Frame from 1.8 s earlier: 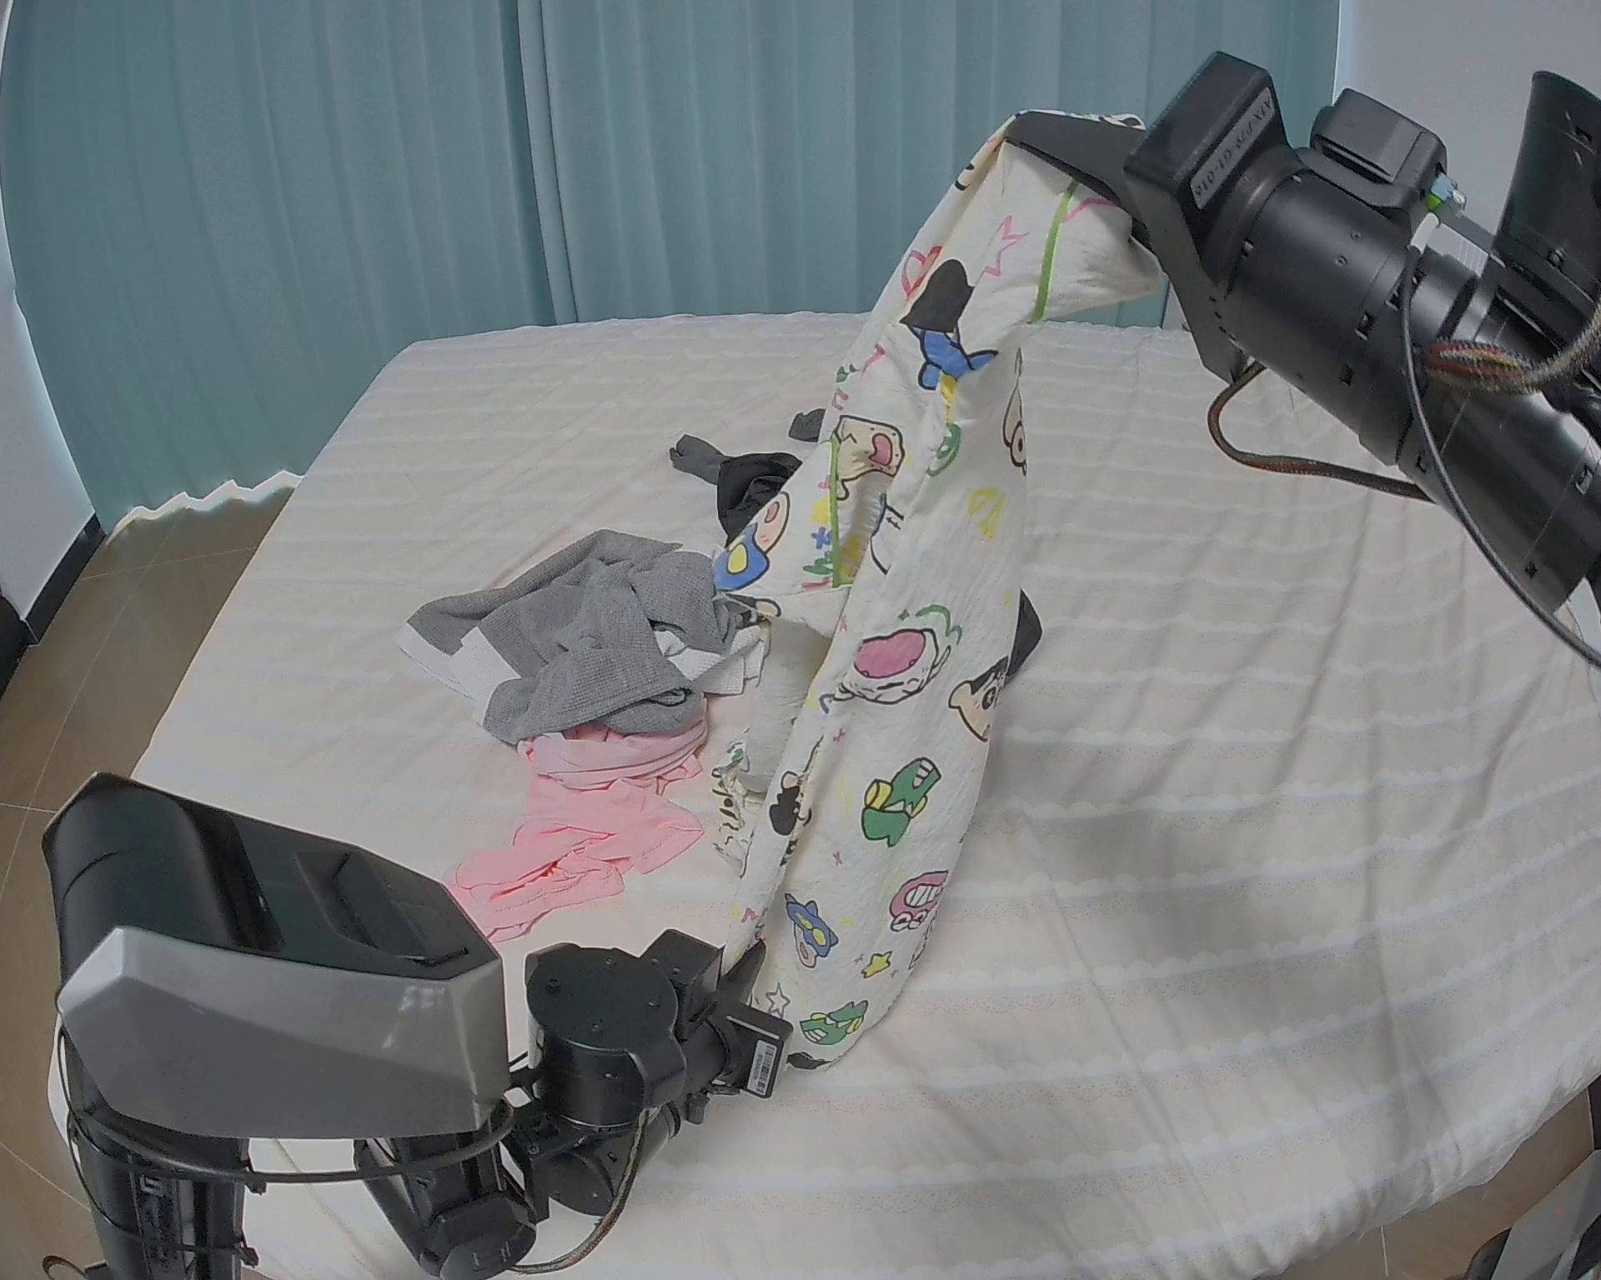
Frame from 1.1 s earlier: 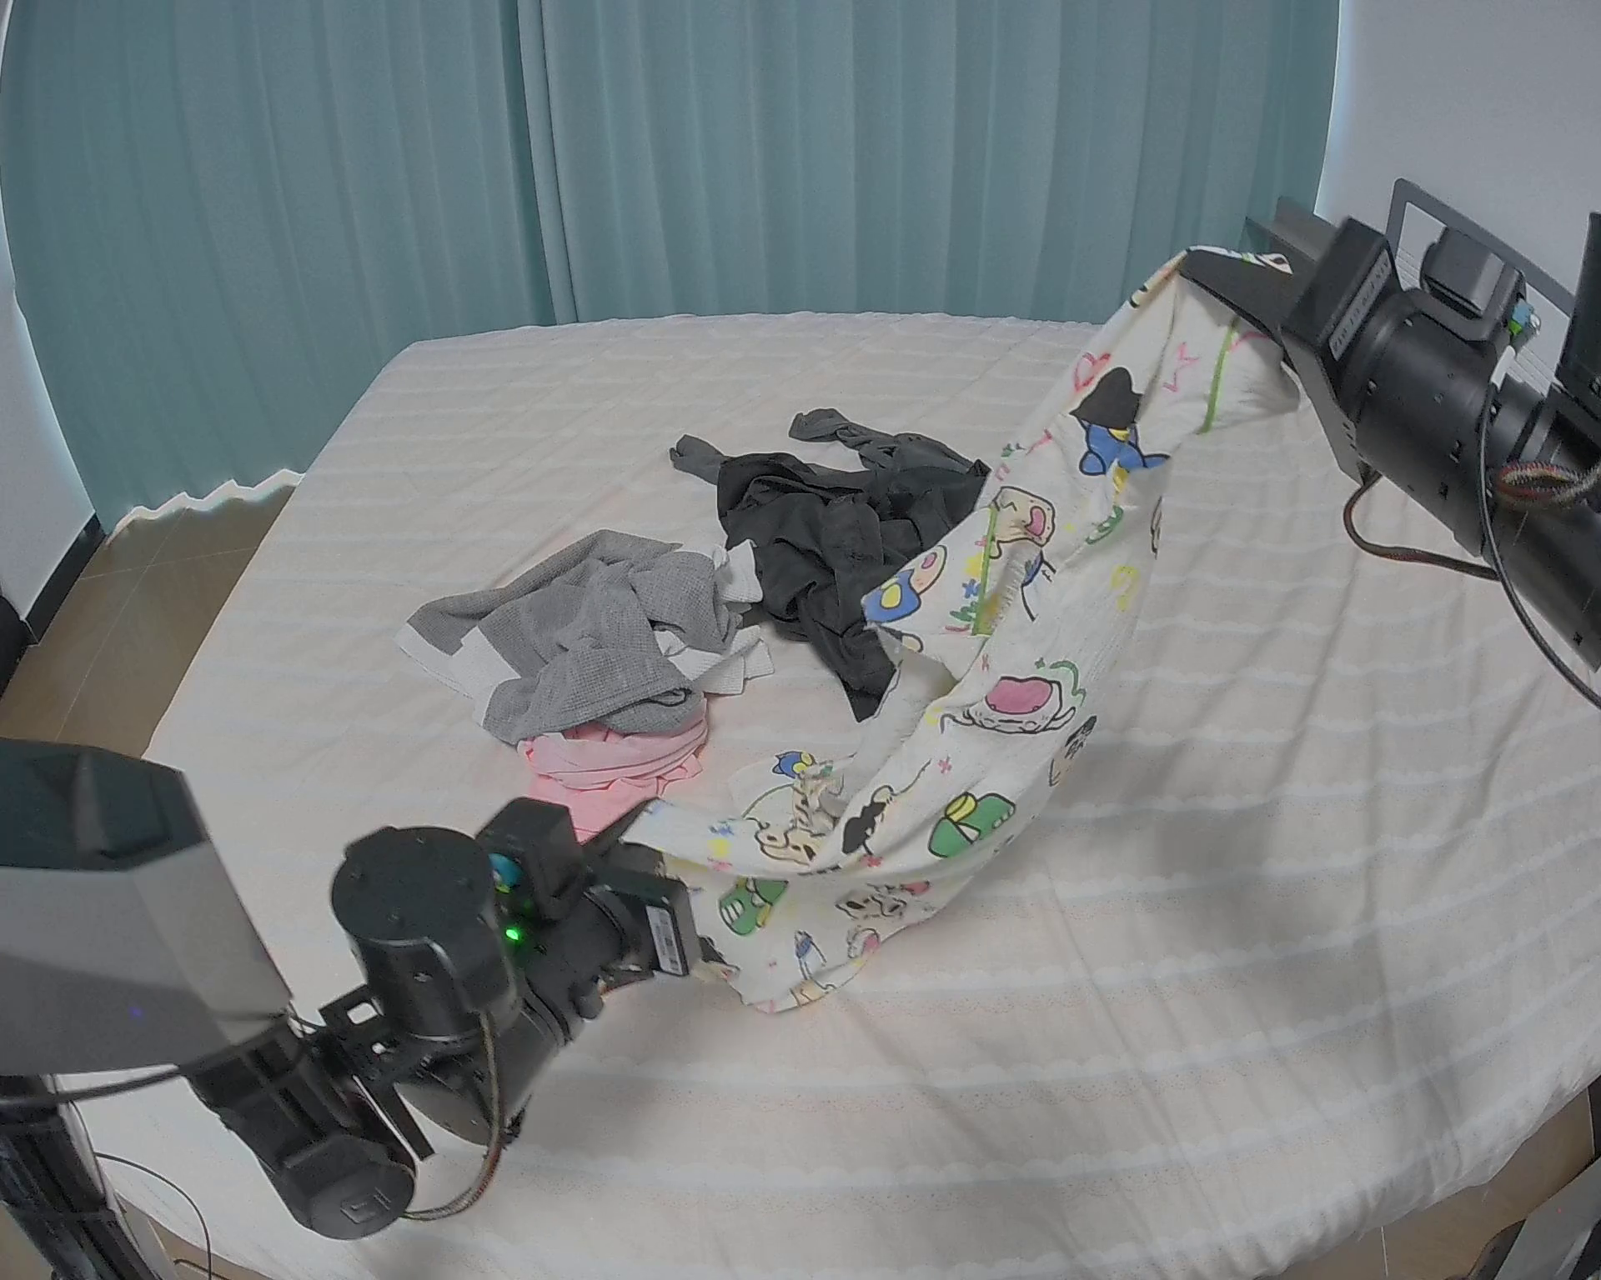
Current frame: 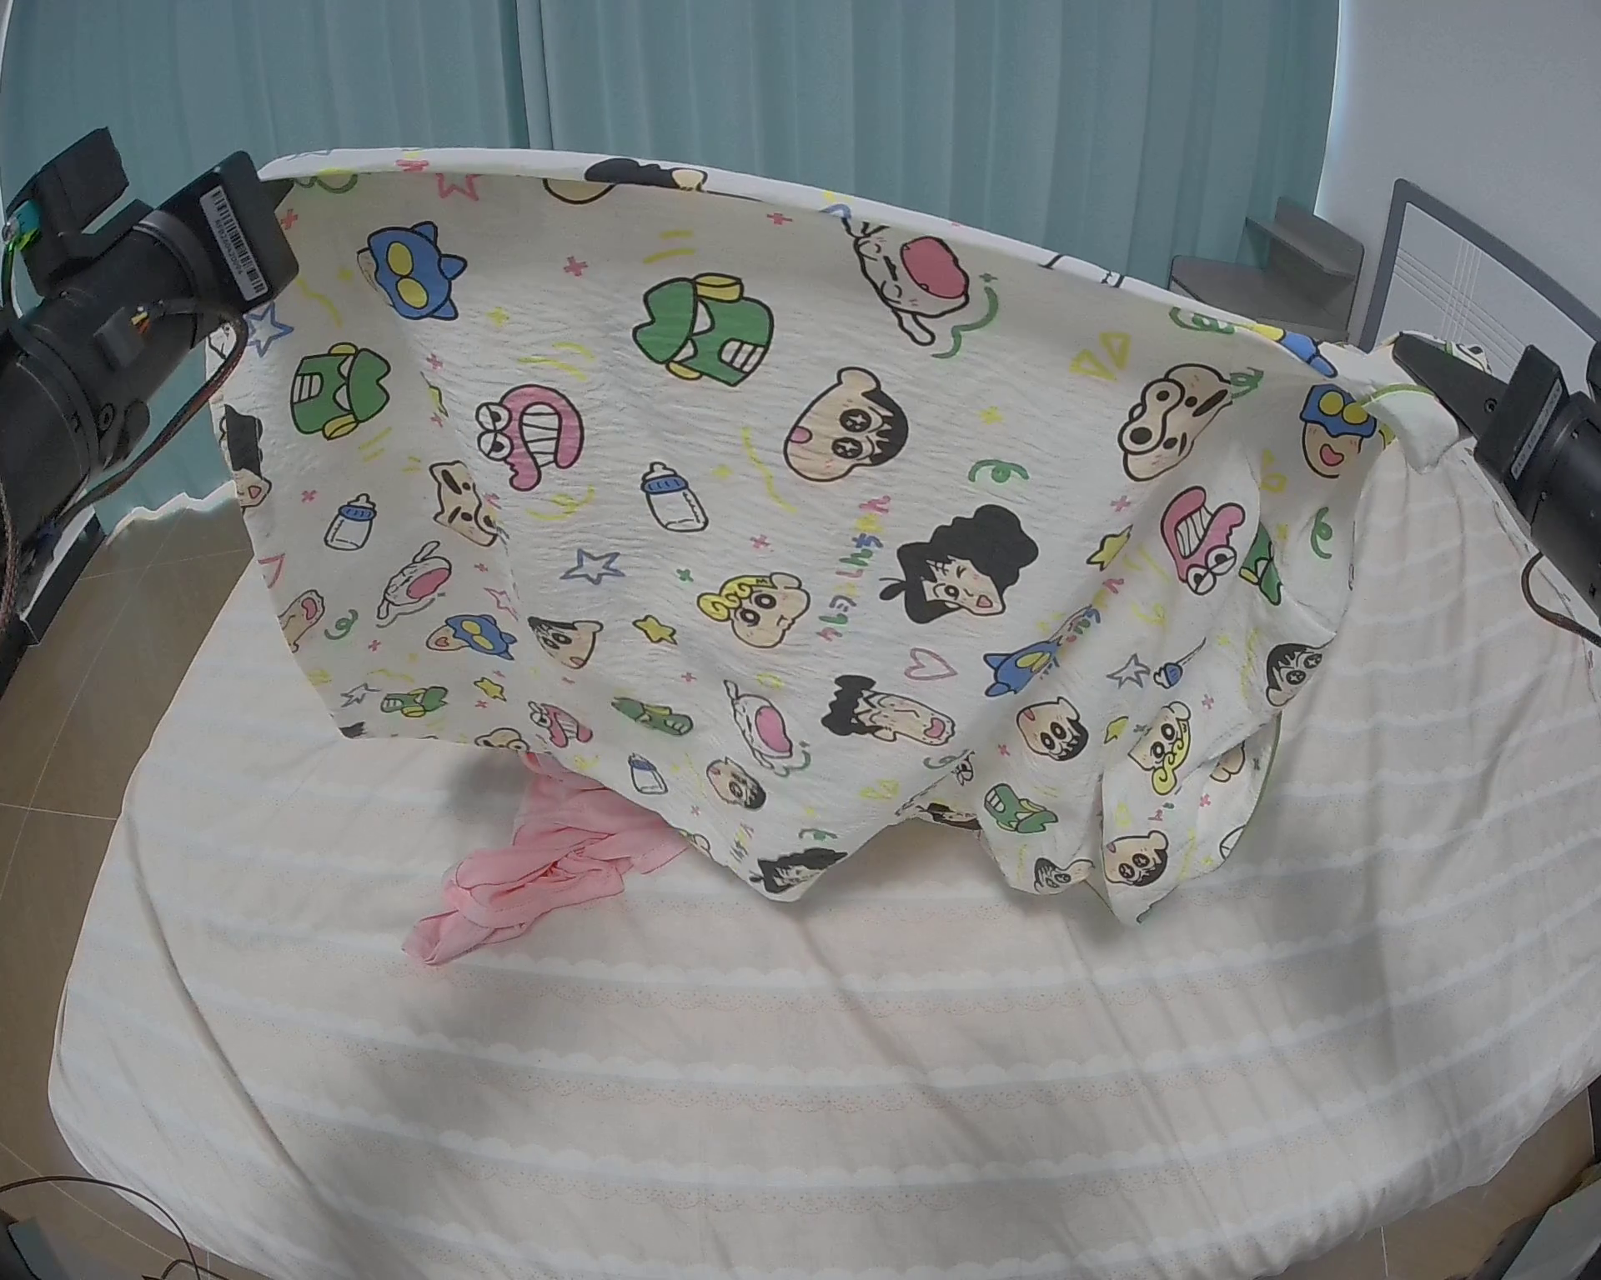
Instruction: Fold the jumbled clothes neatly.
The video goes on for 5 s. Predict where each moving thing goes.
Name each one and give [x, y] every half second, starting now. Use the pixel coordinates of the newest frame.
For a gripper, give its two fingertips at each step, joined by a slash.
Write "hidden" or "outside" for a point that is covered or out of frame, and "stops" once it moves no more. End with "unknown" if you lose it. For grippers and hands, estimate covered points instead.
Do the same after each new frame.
white cartoon-print pajama top: [805, 513] [805, 552] [810, 577] [811, 594] [805, 612] [805, 606] [805, 612] [834, 615] [864, 619] [863, 538] [857, 396]
robot's left gripper: [245, 184]/[254, 179] [235, 264]/[243, 260] [233, 273]/[242, 268] [238, 269]/[246, 264] [252, 292]/[261, 288] [254, 287]/[263, 283] [257, 288]/[266, 284] [278, 295]/[287, 292] [342, 316]/[351, 313] [358, 230]/[367, 226] [356, 79]/[365, 74]
robot's right gripper: [1410, 332]/[1414, 337] [1416, 323]/[1419, 328] [1421, 318]/[1424, 324] [1420, 318]/[1424, 324] [1419, 312]/[1423, 318] [1418, 303]/[1421, 309] [1419, 292]/[1422, 298] [1410, 293]/[1414, 298] [1402, 272]/[1406, 277] [1377, 224]/[1381, 230] [1340, 102]/[1344, 108]

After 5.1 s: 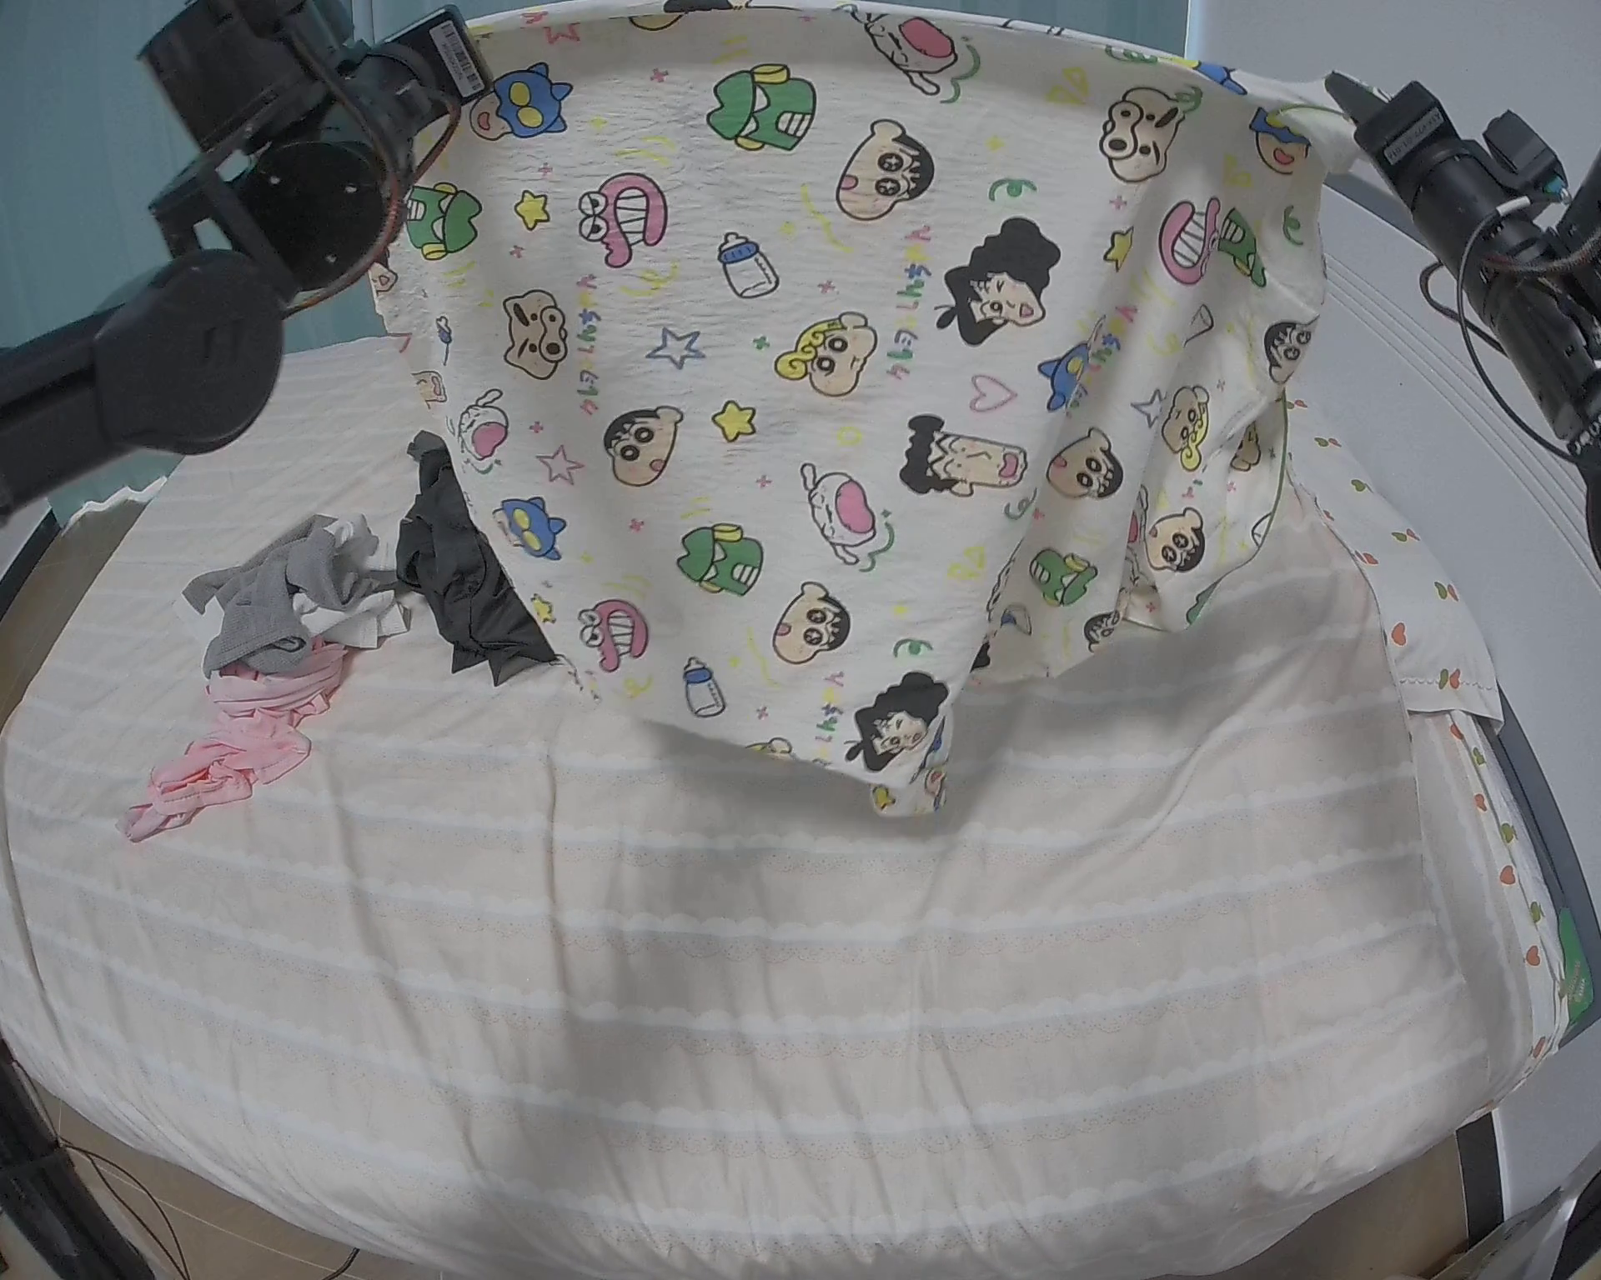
white cartoon-print pajama top: [856, 365] [933, 460] [921, 575] [936, 748] [876, 882] [878, 946] [876, 966] [874, 978] stops
robot's left gripper: [366, 71]/[374, 66] [466, 276]/[474, 273] [468, 371]/[476, 369] [424, 674]/[432, 675] [461, 1018]/[469, 1021] [504, 1166]/[512, 1169] [506, 1205]/[515, 1208] [442, 1173]/[579, 1209] [463, 873]/[603, 841] [551, 796]/[677, 752] [630, 783]/[755, 769]
robot's right gripper: [1341, 71]/[1345, 77] [1315, 158]/[1319, 162] [1324, 475]/[1328, 477] [1339, 739]/[1343, 739] [1294, 976]/[1298, 975] [1248, 1080]/[1252, 1078] [1221, 1131]/[1225, 1130] [1191, 1137]/[1270, 1113] [1290, 976]/[1359, 976] [1369, 908]/[1381, 969] [1386, 927]/[1380, 990]

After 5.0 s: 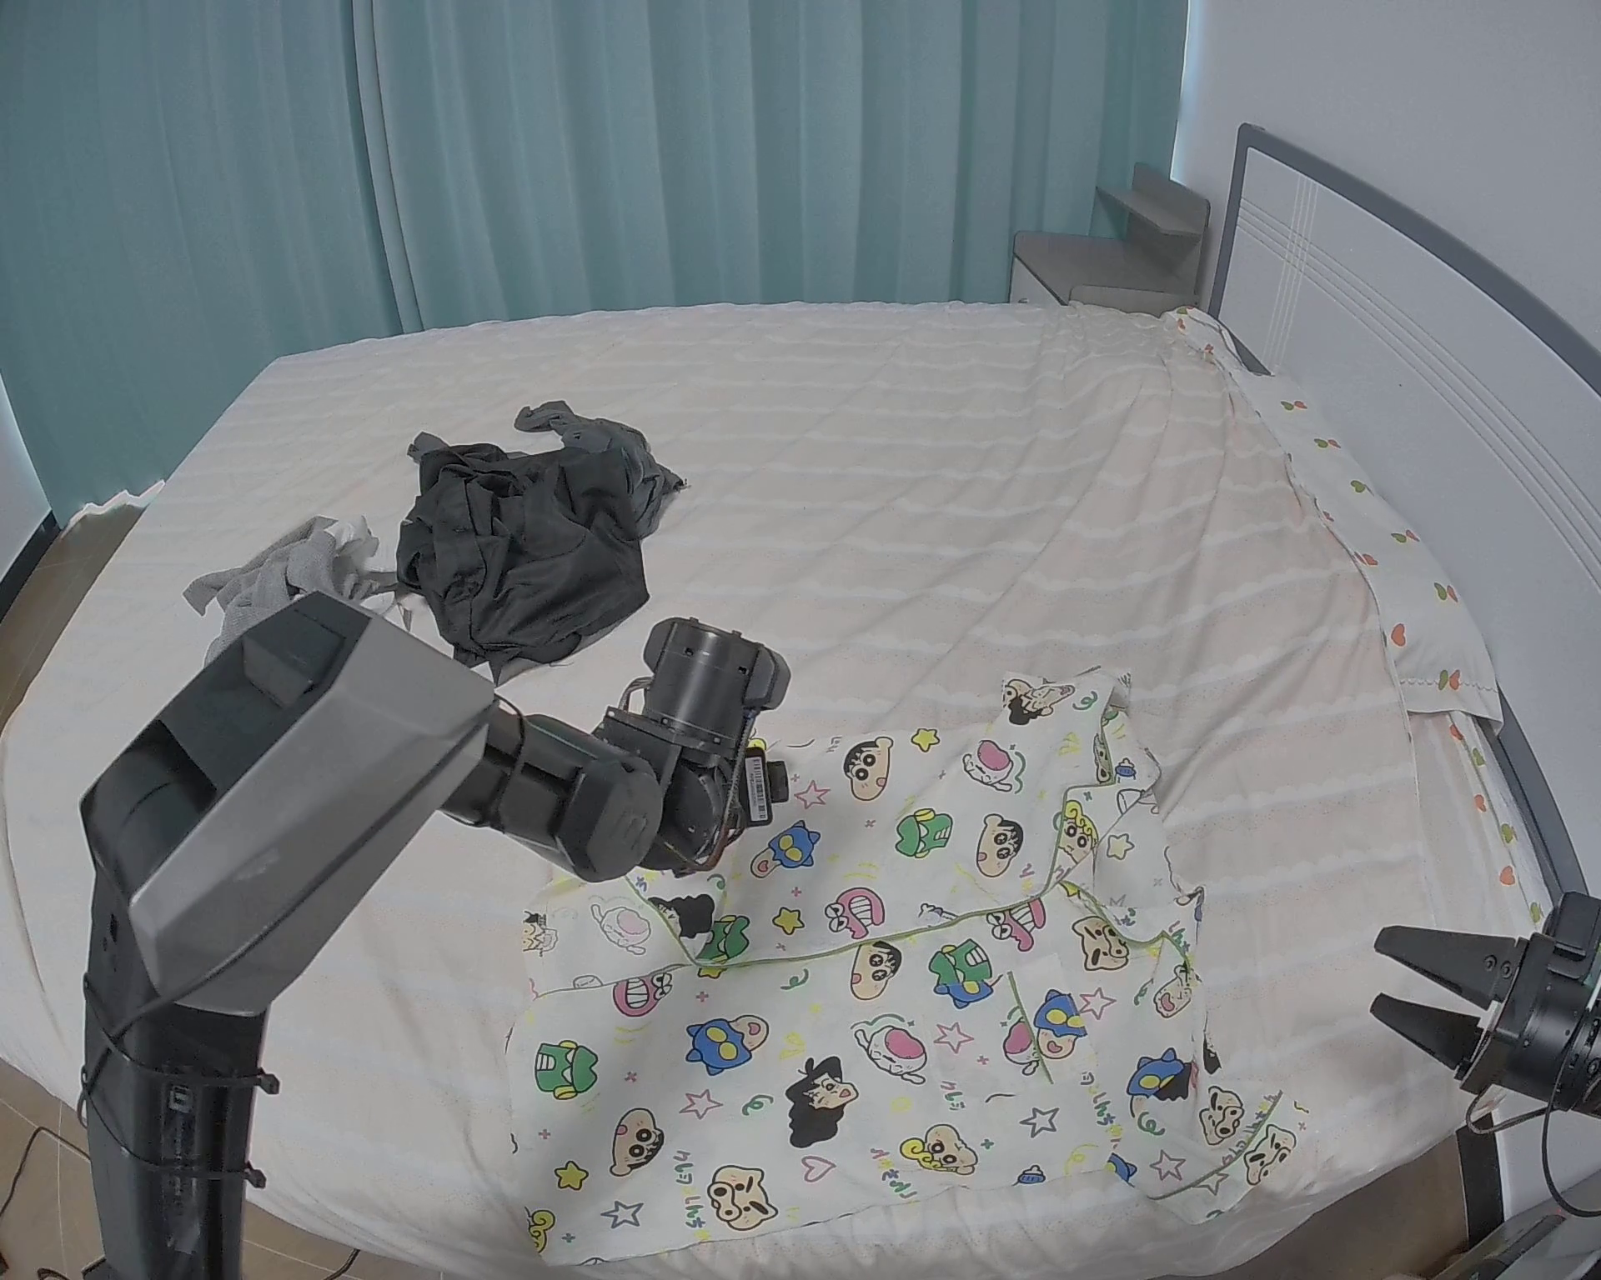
robot's left gripper: [630, 783]/[755, 769] [527, 742]/[641, 746] [466, 684]/[580, 672] [612, 747]/[733, 734] [656, 795]/[773, 789] [520, 696]/[630, 695] [421, 673]/[525, 666] [457, 739]/[563, 726] [464, 784]/[572, 750] [418, 716]/[518, 677] [478, 815]/[576, 770]

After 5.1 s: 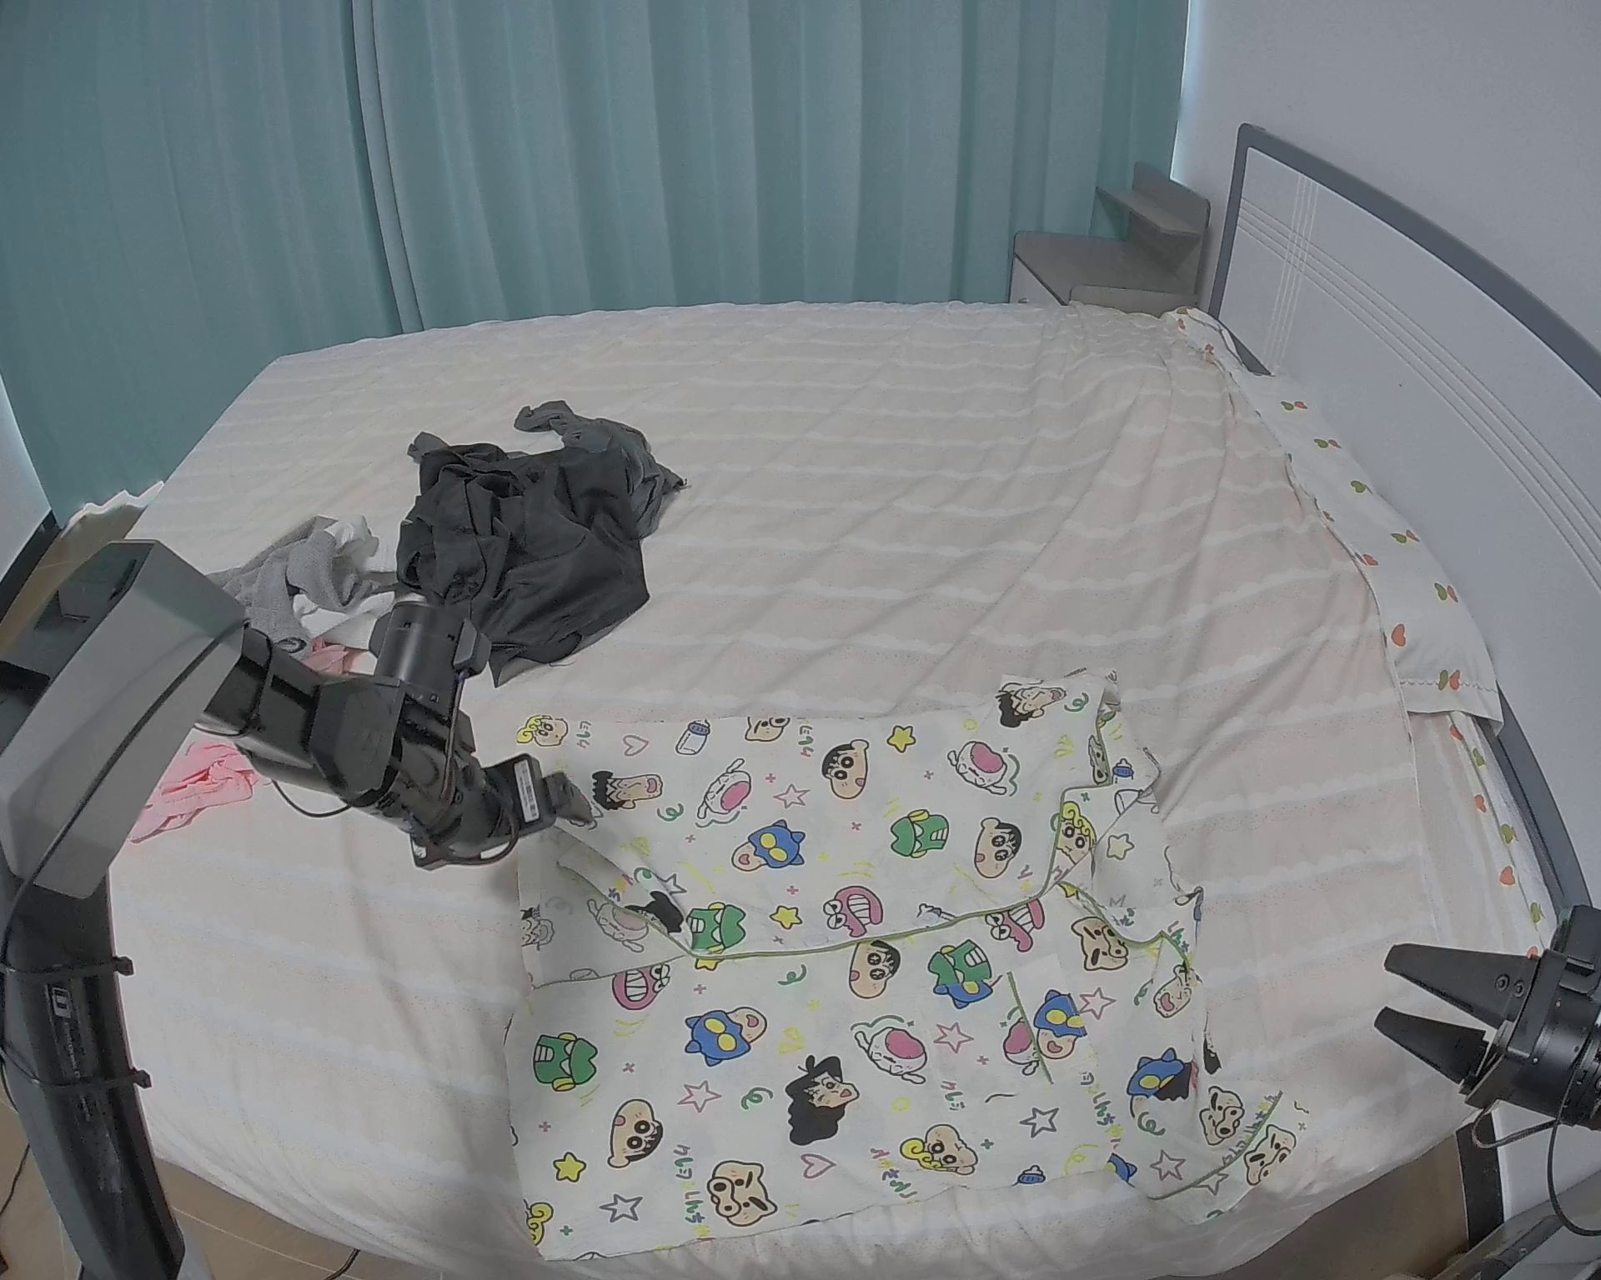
robot's left gripper: [478, 849]/[580, 810] [482, 859]/[590, 885] [539, 856]/[645, 905] [565, 858]/[656, 904] [601, 890]/[607, 893] [548, 860]/[599, 887] [536, 833]/[638, 885] [560, 834]/[662, 883] [601, 880]/[607, 883] [559, 877]/[565, 880] [536, 925]/[542, 928]

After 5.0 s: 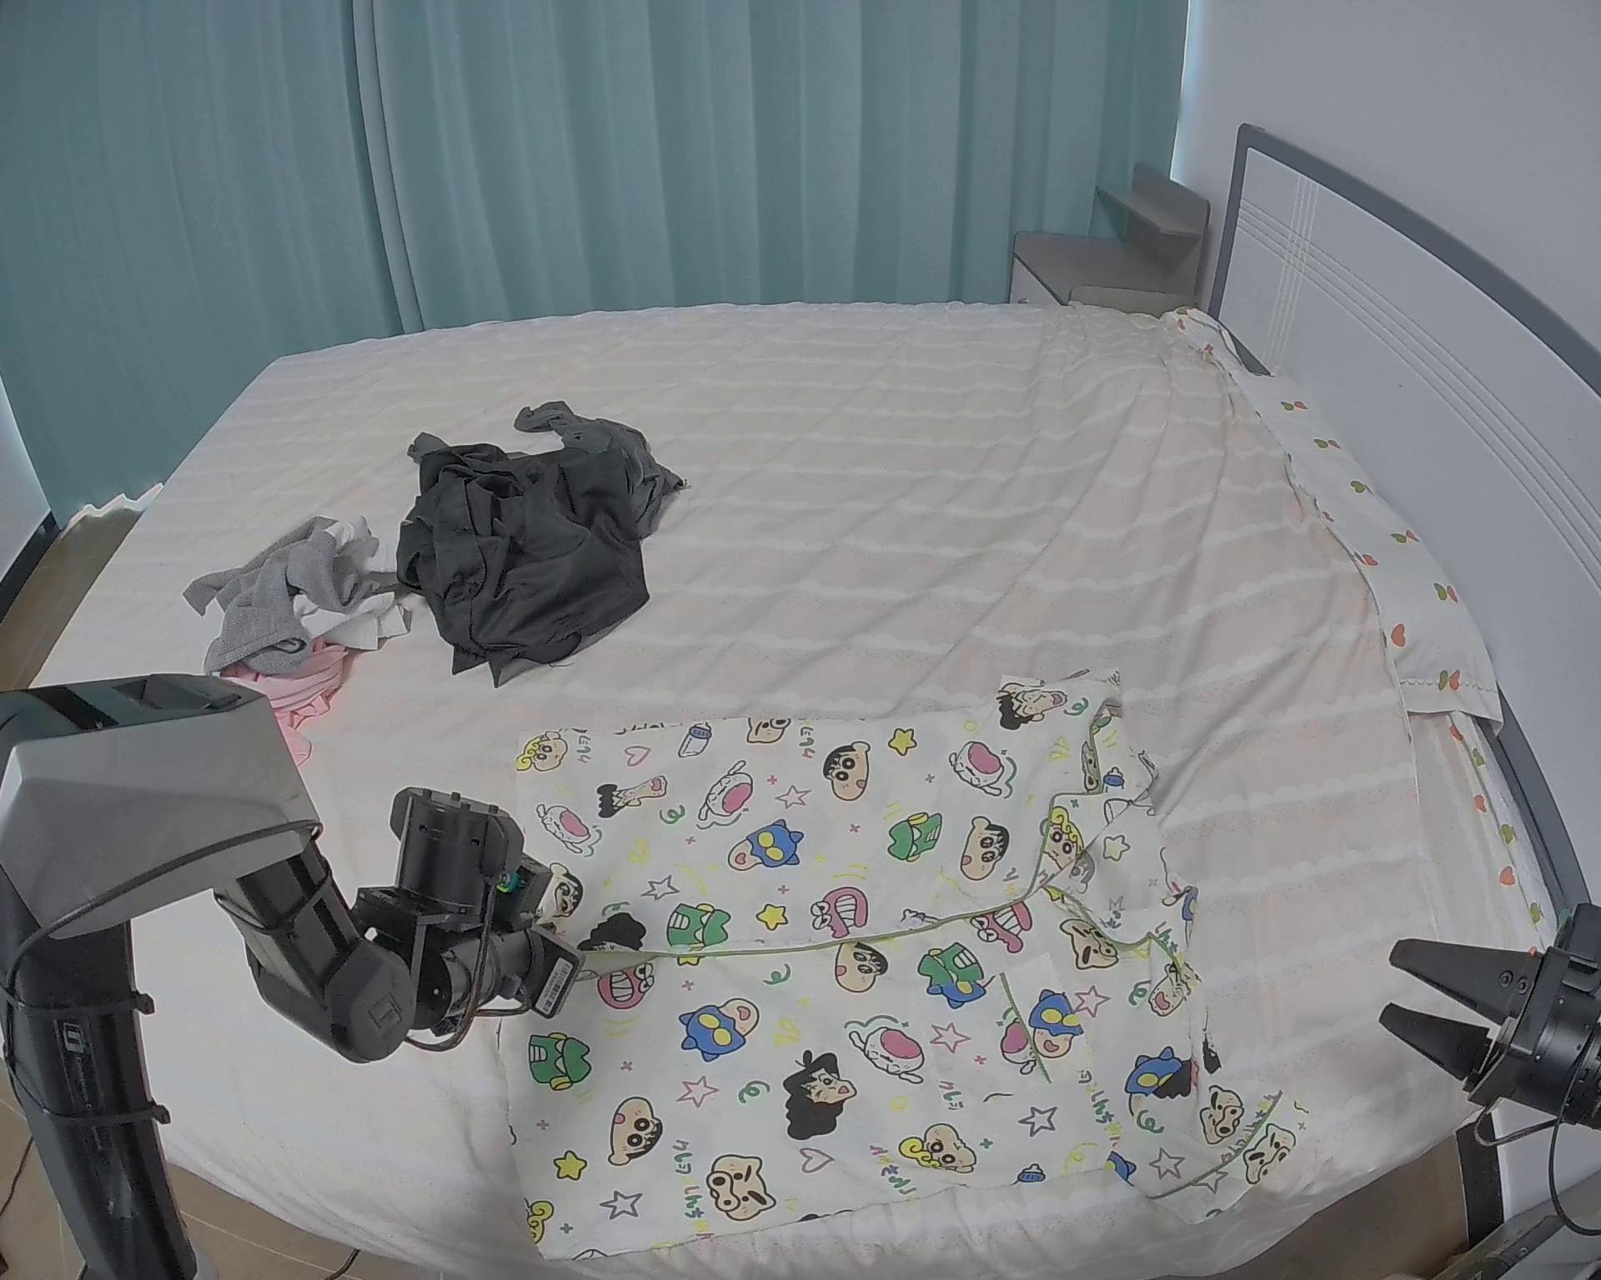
robot's left gripper: [536, 920]/[542, 924] [497, 942]/[574, 985] [444, 913]/[563, 920] [367, 907]/[467, 854] [375, 993]/[460, 928] [385, 1010]/[472, 946] stops
robot's right gripper: [1401, 940]/[1389, 1000] [1401, 940]/[1389, 1000] [1356, 805]/[1366, 891] [1290, 788]/[1324, 871] [1182, 774]/[1231, 841] [1126, 810]/[1186, 859] [1121, 822]/[1134, 831] [1165, 827]/[1169, 830] [1200, 805]/[1203, 808] [1115, 797]/[1181, 841] [1097, 838]/[1134, 859]

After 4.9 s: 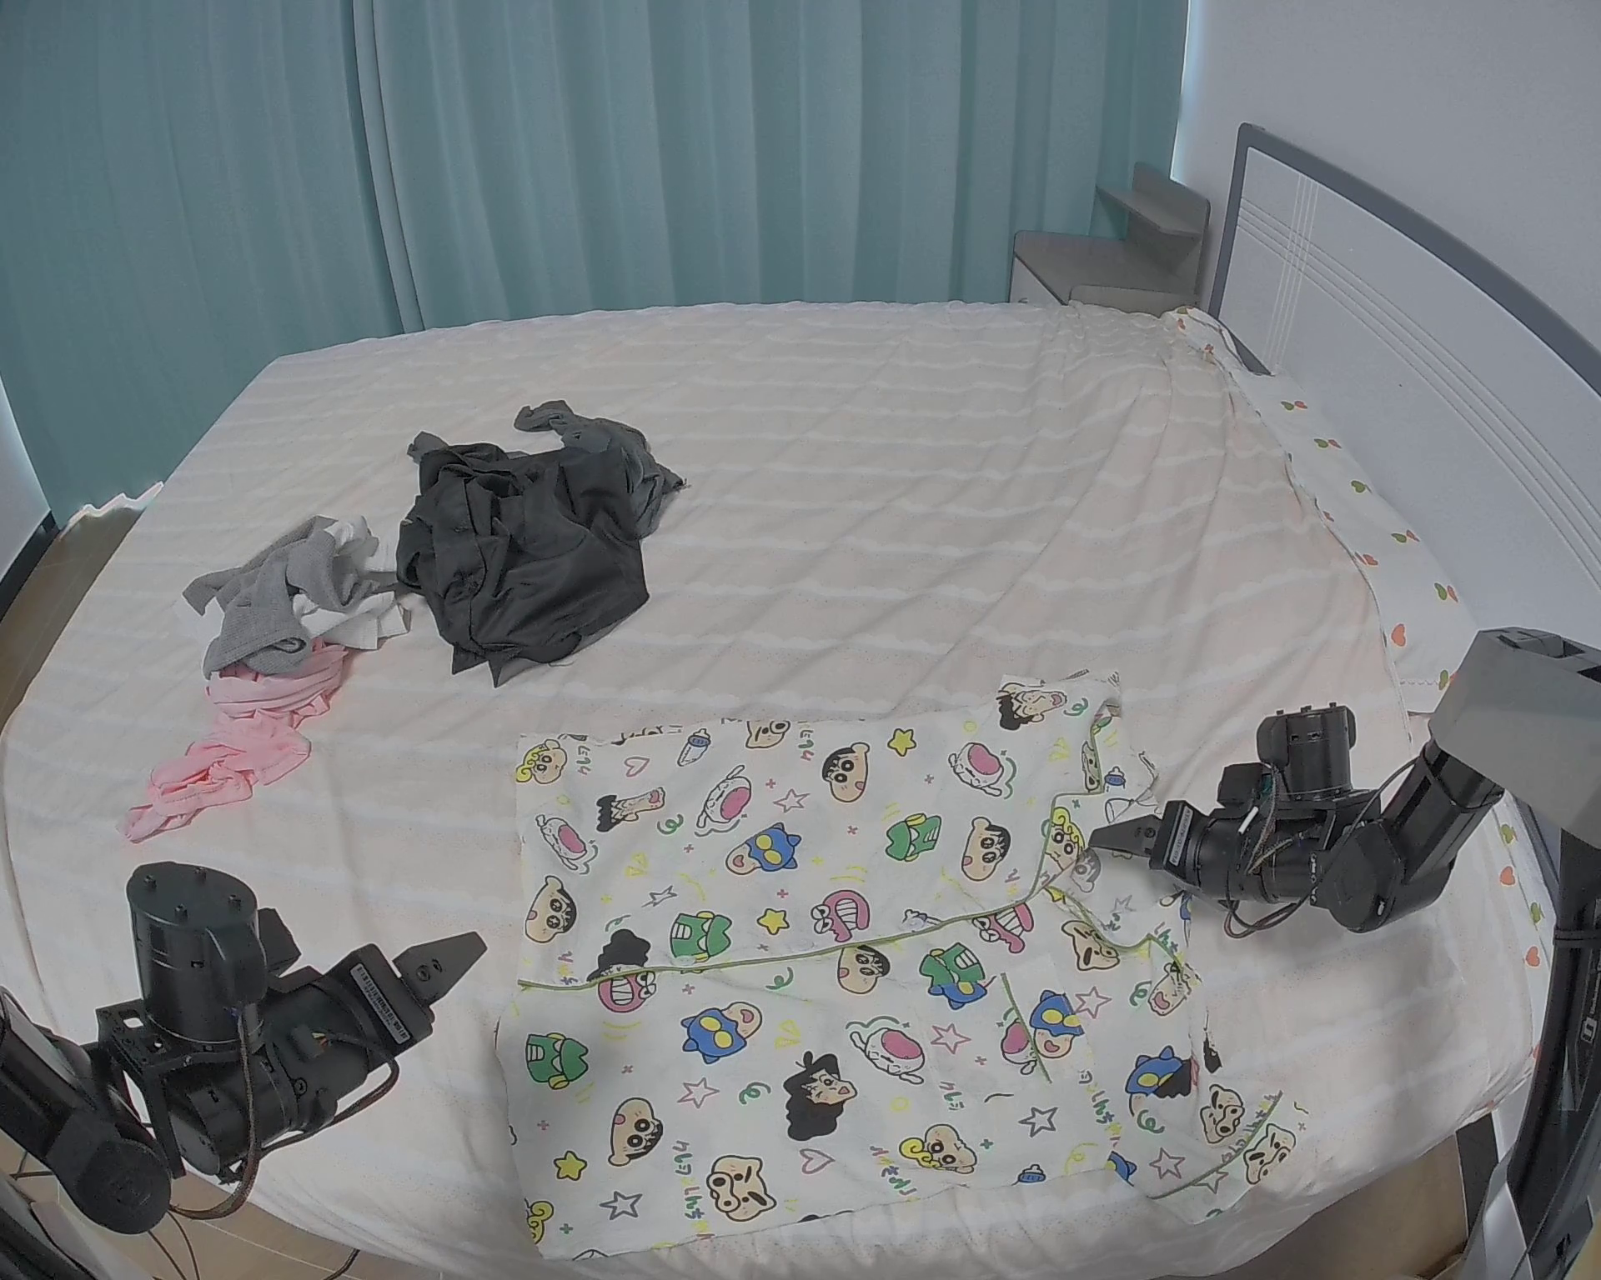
robot's right gripper: [1091, 829]/[1145, 861] [1127, 850]/[1130, 852] [1181, 821]/[1184, 822] [1191, 821]/[1194, 823] [1161, 744]/[1231, 782] [1120, 646]/[1192, 692] [1025, 657]/[1109, 692] [1047, 695]/[1057, 698] [1066, 636]/[1070, 637] [1055, 632]/[1061, 632] [1035, 688]/[1124, 696]

